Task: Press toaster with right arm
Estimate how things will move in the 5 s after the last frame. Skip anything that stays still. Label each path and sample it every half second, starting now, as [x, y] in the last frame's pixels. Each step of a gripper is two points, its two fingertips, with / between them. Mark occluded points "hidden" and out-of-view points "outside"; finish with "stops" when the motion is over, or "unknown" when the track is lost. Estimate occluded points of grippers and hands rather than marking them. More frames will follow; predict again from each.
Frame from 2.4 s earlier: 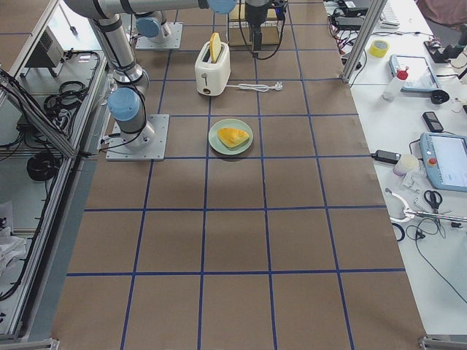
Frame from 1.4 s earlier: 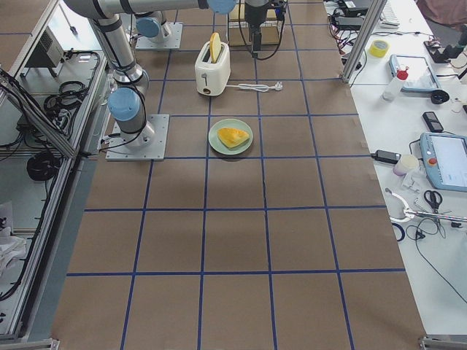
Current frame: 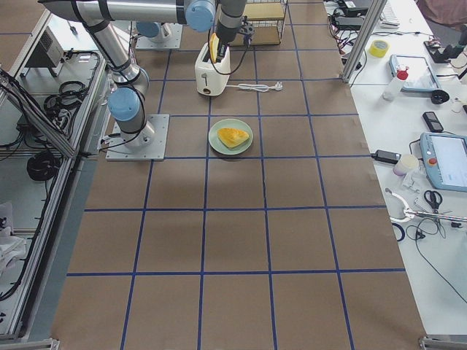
black robot gripper: [218, 62]/[219, 60] [210, 66]/[210, 65] [205, 70]/[206, 68] [203, 73]/[204, 71] [203, 75]/[204, 73] [204, 77]/[204, 75] [204, 79]/[205, 78] [204, 81]/[205, 80] [205, 83]/[205, 82] [206, 84]/[207, 82] [212, 79]/[213, 77]

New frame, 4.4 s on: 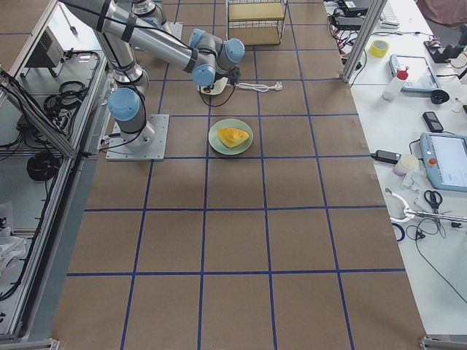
black robot gripper: [205, 85]/[206, 83] [211, 79]/[212, 78] [218, 74]/[219, 73] [229, 69]/[230, 67] [245, 64]/[246, 62] [261, 60]/[261, 58] [255, 57]/[255, 55] [250, 54]/[250, 52] [251, 57]/[251, 55] [252, 59]/[252, 57] [252, 61]/[252, 59]

